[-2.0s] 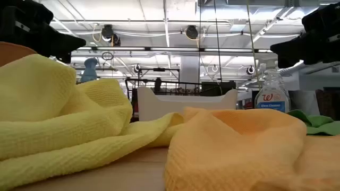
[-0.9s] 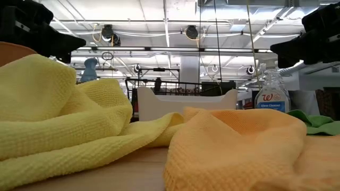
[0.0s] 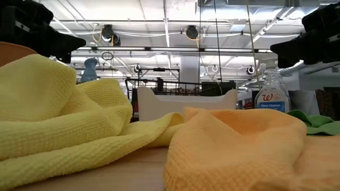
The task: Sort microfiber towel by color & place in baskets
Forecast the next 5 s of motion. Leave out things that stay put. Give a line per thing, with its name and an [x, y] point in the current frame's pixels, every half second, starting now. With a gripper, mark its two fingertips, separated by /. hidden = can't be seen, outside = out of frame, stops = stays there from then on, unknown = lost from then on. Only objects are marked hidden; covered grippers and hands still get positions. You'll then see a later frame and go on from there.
robot's left gripper: [83, 43]/[83, 43] [83, 43]/[83, 43] [83, 43]/[83, 43] [83, 43]/[83, 43] [83, 43]/[83, 43] [83, 42]/[83, 42] [83, 41]/[83, 41] [83, 41]/[83, 41] [83, 41]/[83, 41] [84, 22]/[84, 22] [90, 4]/[90, 3]
robot's right gripper: [271, 48]/[271, 48] [271, 48]/[271, 48] [271, 49]/[271, 49] [271, 48]/[271, 48] [271, 48]/[271, 48] [268, 43]/[268, 43] outside outside outside [247, 9]/[246, 12] [248, 49]/[246, 53]

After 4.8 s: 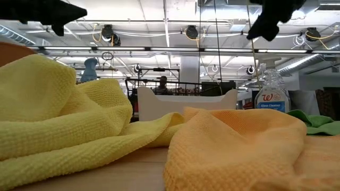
small yellow microfiber towel: hidden hidden hidden hidden hidden hidden hidden hidden hidden [299, 67] [235, 23]
robot's left gripper: [87, 11]/[87, 11] outside [124, 13]/[123, 8] [138, 33]/[138, 28] [144, 28]/[142, 22] [145, 24]/[143, 18] [145, 24]/[143, 18] [145, 24]/[144, 18] [145, 24]/[144, 18] [162, 22]/[161, 16] [170, 5]/outside
robot's right gripper: [249, 35]/[247, 39] [249, 61]/[248, 65] [260, 67]/[257, 72] [277, 64]/[271, 75] [306, 70]/[290, 87] outside outside outside outside [326, 29]/[326, 30] outside

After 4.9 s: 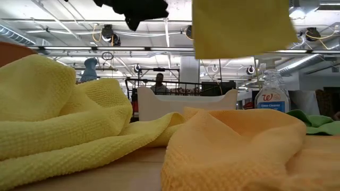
small yellow microfiber towel: [240, 24] [214, 18] [190, 16] [184, 21] [183, 21] [181, 18] [181, 20] [166, 28] [153, 34] [151, 37] [151, 39]
robot's left gripper: [166, 13]/[165, 5] outside outside outside outside [182, 1]/outside [184, 2]/outside [170, 10]/[170, 10] [160, 23]/[160, 23] [159, 25]/[159, 24] [161, 26]/[160, 25]
robot's right gripper: outside outside outside outside outside outside outside [201, 8]/[204, 14] outside/[197, 3] [168, 7]/[172, 21] [166, 24]/[166, 25]

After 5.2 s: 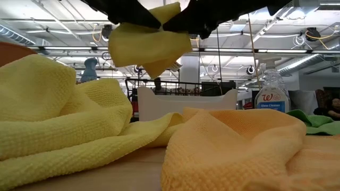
small yellow microfiber towel: [151, 40] [168, 38] [173, 66] [179, 91] [184, 96] [186, 99] [190, 101] stops
large yellow microfiber towel: [66, 122] [66, 122] [66, 122] [66, 122] [66, 122] [66, 122] [66, 122] [66, 122] [66, 122] [66, 122] [71, 134]
black wire basket: [174, 102] [174, 102] [174, 102] [174, 102] [175, 102] [177, 102] [184, 102] stops
robot's left gripper: [160, 29]/[159, 25] [136, 23]/[139, 19] [138, 31]/[142, 30] [140, 34]/[143, 32] [140, 34]/[143, 32] [140, 35]/[143, 33] [139, 36]/[142, 34] [141, 37]/[142, 34] [130, 62]/[120, 52] [105, 63]/[69, 37] [104, 116]/[60, 118]
robot's right gripper: [166, 27]/[167, 28] [180, 30]/[180, 30] [183, 58]/[183, 58] [183, 85]/[183, 85] [183, 93]/[184, 95] [182, 93]/[186, 96] [187, 90]/[193, 94] [188, 63]/[193, 67] [209, 34]/[206, 44] [217, 21]/[211, 34] [213, 6]/[207, 22]

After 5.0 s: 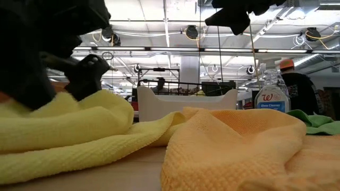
large yellow microfiber towel: [71, 134] [87, 89] [109, 53] [135, 34] [155, 24] [165, 22] [169, 24] [171, 30] [171, 36] [172, 42] [176, 55]
robot's left gripper: [104, 116]/[60, 118] [93, 105]/[90, 105] [113, 6]/[111, 5] outside outside outside outside [163, 12]/[164, 12] [165, 24]/[165, 24] [169, 24]/[170, 24] [168, 39]/[171, 36]
robot's right gripper: [213, 6]/[207, 22] outside/[211, 15] outside/[215, 10] [211, 10]/[201, 27] [204, 6]/[196, 25] [200, 14]/[194, 30] [195, 22]/[192, 32] [193, 3]/[199, 3] [179, 20]/[182, 23] [180, 30]/[180, 31] [182, 34]/[182, 34]

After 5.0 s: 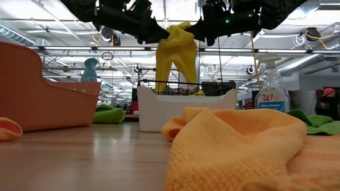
large yellow microfiber towel: [176, 55] [176, 65] [170, 84] [163, 87] [161, 89] [161, 91] [164, 98] [166, 102] [167, 106] stops
robot's left gripper: [168, 39]/[171, 36] [170, 45]/[170, 45] [157, 64]/[157, 64] [155, 73]/[157, 73] [150, 60]/[154, 57] [158, 74]/[159, 74] [152, 88]/[154, 87] [149, 72]/[154, 68] [131, 66]/[137, 61] [124, 76]/[130, 75] [113, 94]/[118, 95]
robot's right gripper: [182, 34]/[182, 34] [182, 40]/[183, 41] [193, 66]/[196, 66] [192, 65]/[195, 66] [195, 70]/[198, 72] [199, 74]/[201, 77] [197, 72]/[198, 74] [170, 64]/[170, 64] [161, 101]/[161, 101] [165, 84]/[165, 84] [183, 57]/[183, 57]

